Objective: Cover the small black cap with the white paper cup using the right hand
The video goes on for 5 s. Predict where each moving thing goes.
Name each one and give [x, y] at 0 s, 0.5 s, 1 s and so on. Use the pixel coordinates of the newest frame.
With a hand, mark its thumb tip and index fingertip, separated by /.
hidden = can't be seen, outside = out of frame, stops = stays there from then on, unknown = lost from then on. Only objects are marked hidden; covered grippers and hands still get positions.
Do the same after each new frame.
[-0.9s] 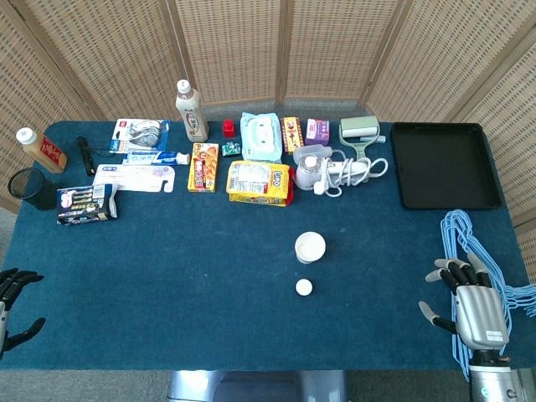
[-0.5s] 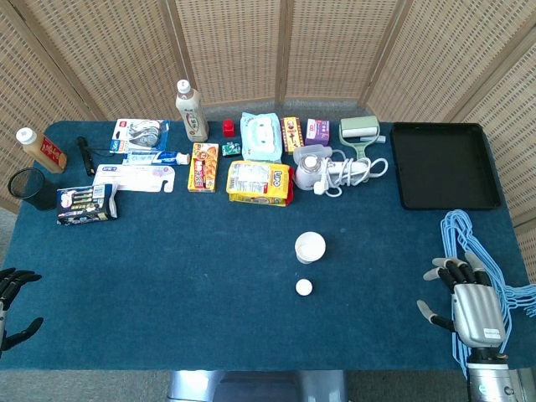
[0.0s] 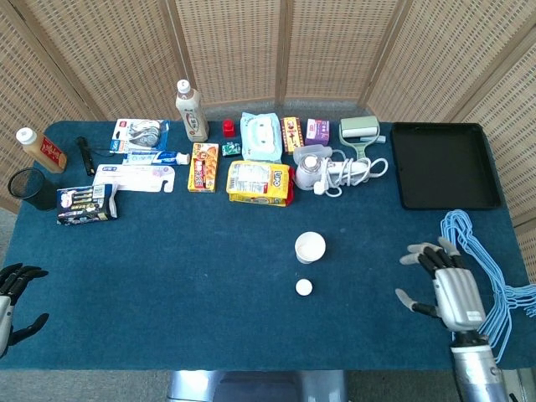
white paper cup: [310, 248] [310, 248] [310, 248] [310, 248] [310, 248] [310, 251] [308, 253] [296, 258] [297, 260] [305, 263] [307, 266]
left robot hand: [48, 314]/[48, 273] [49, 313]/[49, 272] [54, 310]/[55, 269] [56, 308]/[58, 267] [58, 307]/[60, 266] [57, 307]/[59, 266] [56, 307]/[57, 266] [54, 308]/[56, 267] stops
right robot hand: [396, 290]/[401, 260] [341, 280]/[341, 229] [301, 275]/[296, 224] [291, 270]/[286, 224] [296, 265]/[292, 229] [301, 263]/[298, 234] [301, 263]/[299, 238] [289, 264]/[292, 242] [290, 266]/[294, 237] [298, 271]/[296, 235] [297, 278]/[289, 245]

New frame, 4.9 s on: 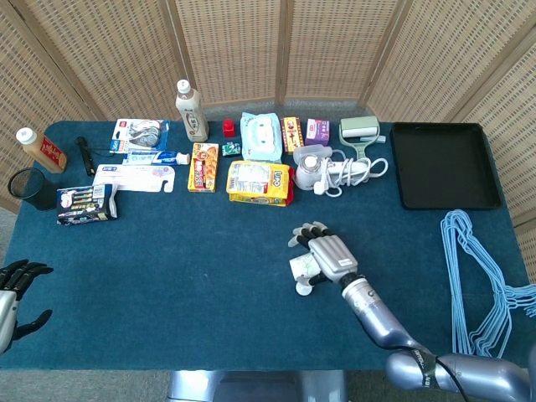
white paper cup: [307, 266] [307, 266] [311, 265] [314, 262] [314, 261] [303, 265] [292, 274] [290, 278] [300, 280] [306, 287] [307, 289]
left robot hand: [51, 311]/[53, 270] [49, 312]/[51, 271] [50, 312]/[52, 271] [50, 311]/[51, 271] [49, 311]/[50, 271] [50, 311]/[51, 270] [48, 311]/[49, 270] [46, 313]/[47, 272] [45, 314]/[46, 273] [45, 315]/[47, 273] [42, 318]/[42, 276]
right robot hand: [296, 278]/[289, 245] [298, 278]/[287, 247] [301, 277]/[291, 248] [305, 274]/[297, 249] [304, 272]/[300, 248] [293, 272]/[292, 248] [283, 277]/[282, 252] [282, 281]/[282, 256] [294, 288]/[294, 254] [305, 292]/[303, 249] [331, 274]/[331, 246]

